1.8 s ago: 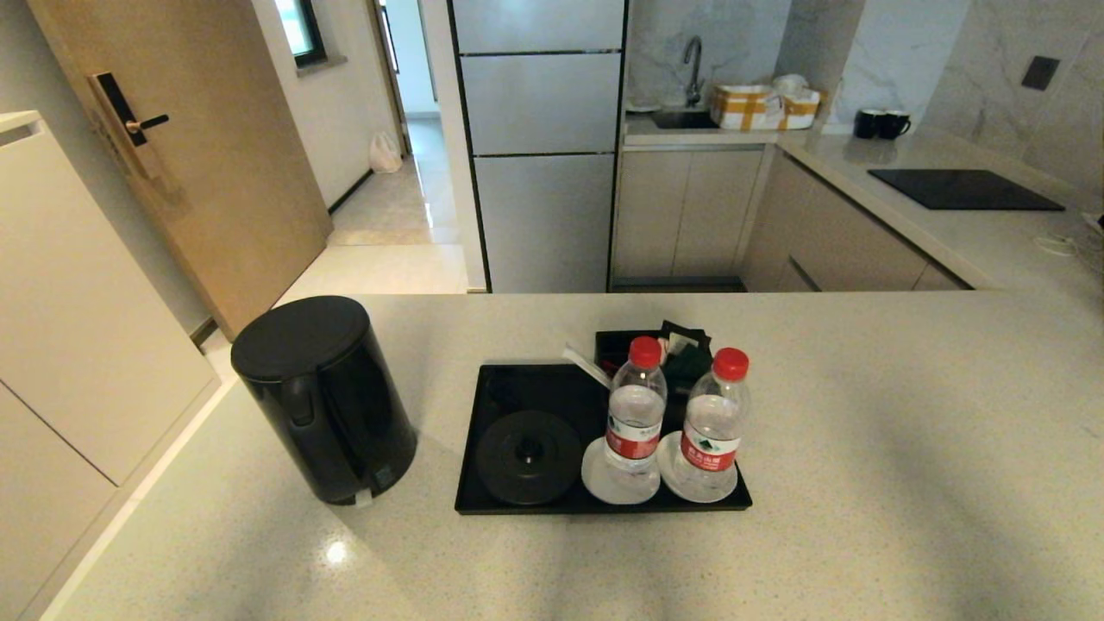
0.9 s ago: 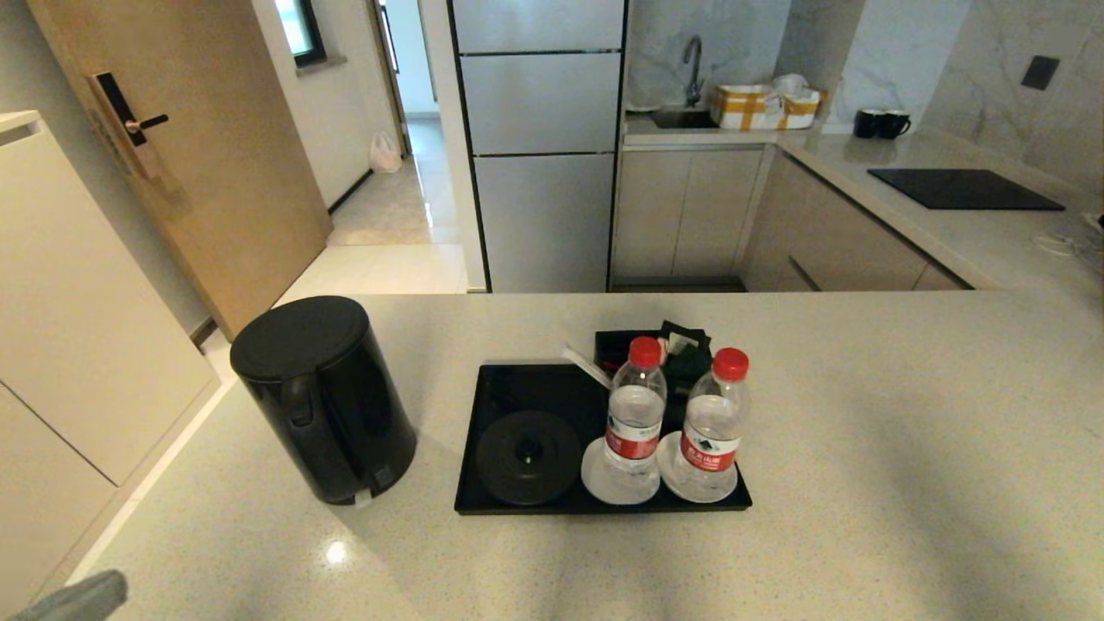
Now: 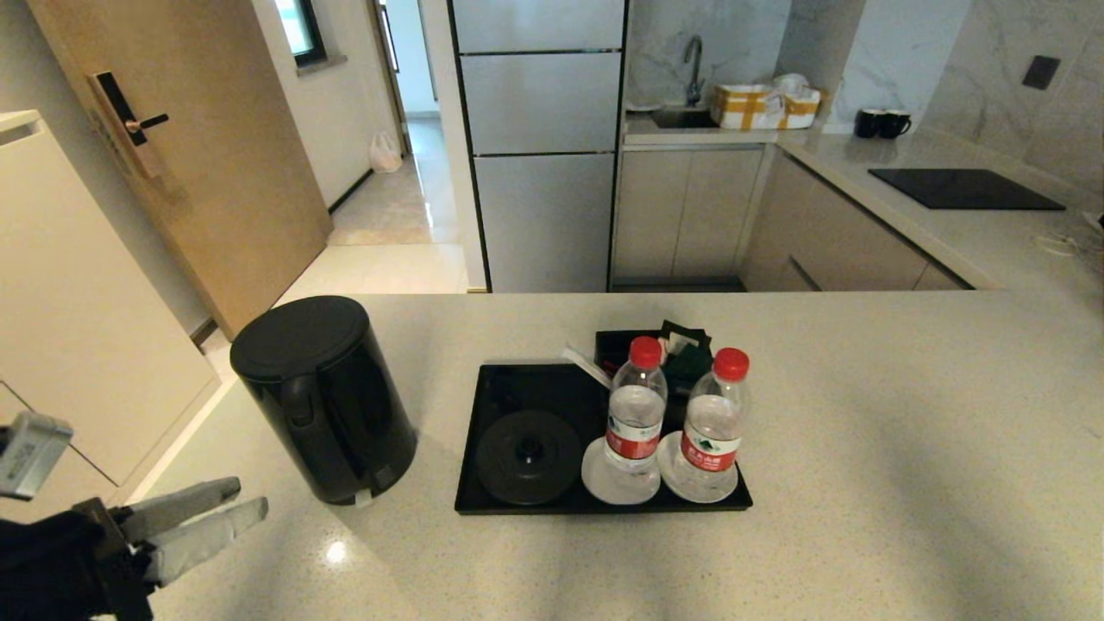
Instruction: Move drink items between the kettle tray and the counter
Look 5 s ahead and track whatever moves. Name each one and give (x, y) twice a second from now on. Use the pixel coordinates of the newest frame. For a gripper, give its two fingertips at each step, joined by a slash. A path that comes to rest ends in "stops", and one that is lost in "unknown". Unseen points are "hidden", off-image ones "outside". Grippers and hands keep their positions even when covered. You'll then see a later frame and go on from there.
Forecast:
black electric kettle: (324, 397) (324, 397) (324, 397) (326, 395) (328, 384) (331, 373) (326, 367) (319, 363) (313, 364) (300, 374) (328, 372)
robot's left gripper: (230, 452)/(262, 467) (246, 420)/(289, 446) (287, 405)/(332, 434) (316, 390)/(360, 424) (347, 372)/(391, 405) (364, 374)/(425, 396) (368, 348)/(435, 362) (391, 338)/(414, 342) (396, 330)/(413, 333) (391, 328)/(409, 335) (386, 308)/(405, 316)

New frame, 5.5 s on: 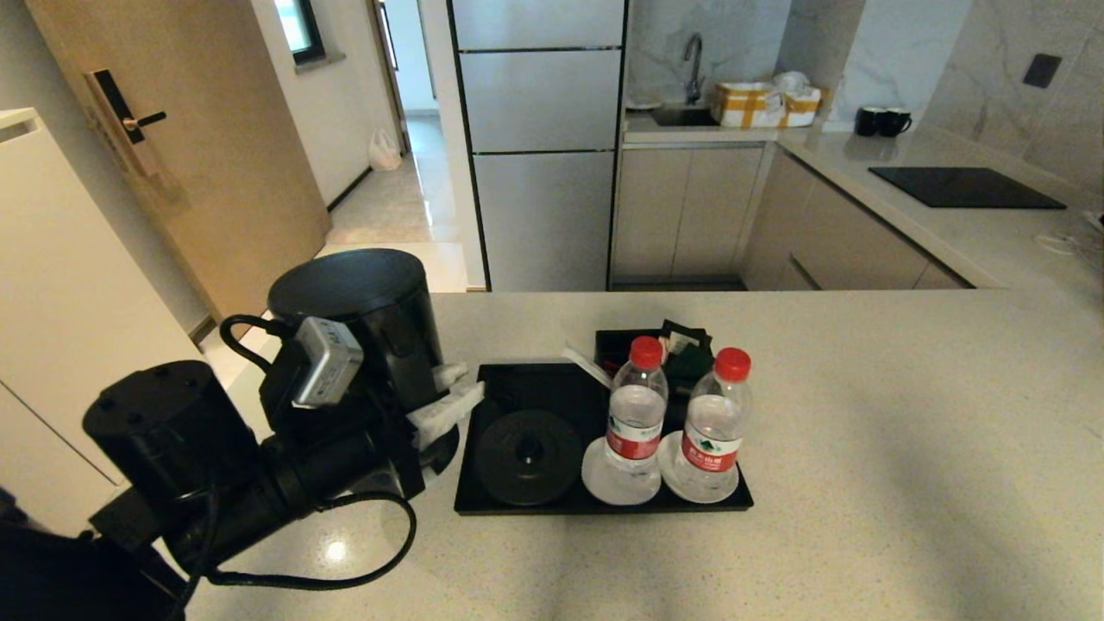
black electric kettle: (369, 366) (452, 394) (497, 424) (499, 406) (504, 393) (516, 392) (523, 393) (521, 385) (519, 381) stops
robot's left gripper: (464, 336)/(481, 352) (555, 374)/(573, 395) (585, 427)/(600, 455) (578, 407)/(589, 432) (584, 402)/(595, 425) (592, 408)/(601, 429) (586, 405)/(597, 432) (577, 390)/(601, 455) (551, 372)/(582, 446) (541, 380)/(574, 462) (499, 390)/(534, 465)

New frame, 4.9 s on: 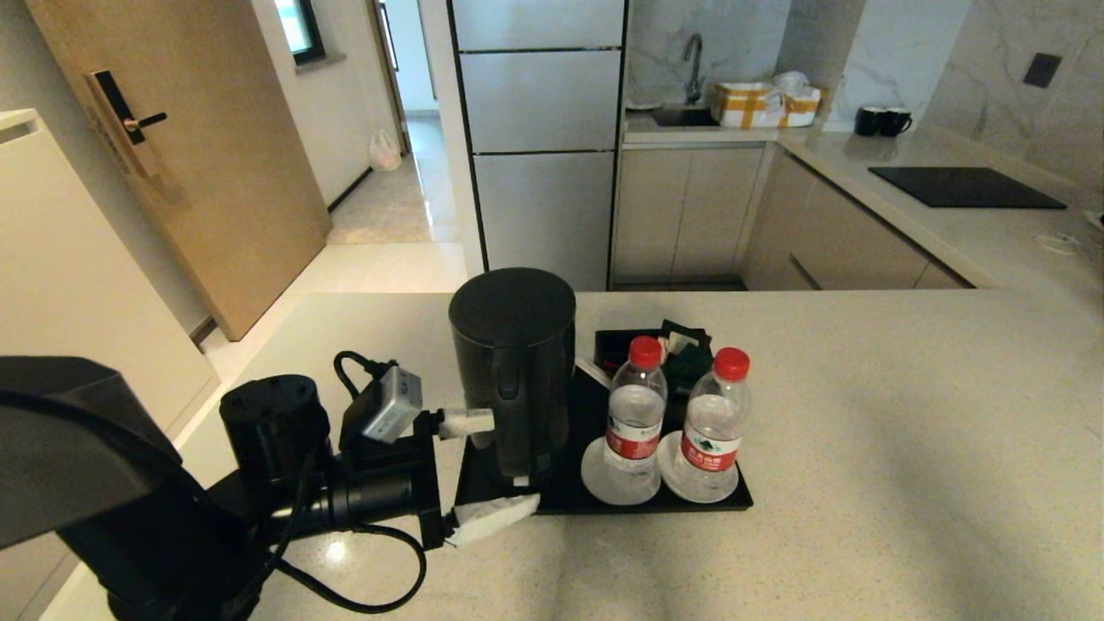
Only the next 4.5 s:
robot's left gripper: (509, 387)/(544, 464) (473, 382)/(510, 450) (417, 377)/(456, 434) (341, 434)/(367, 465) (255, 524)/(257, 527) outside outside outside stops

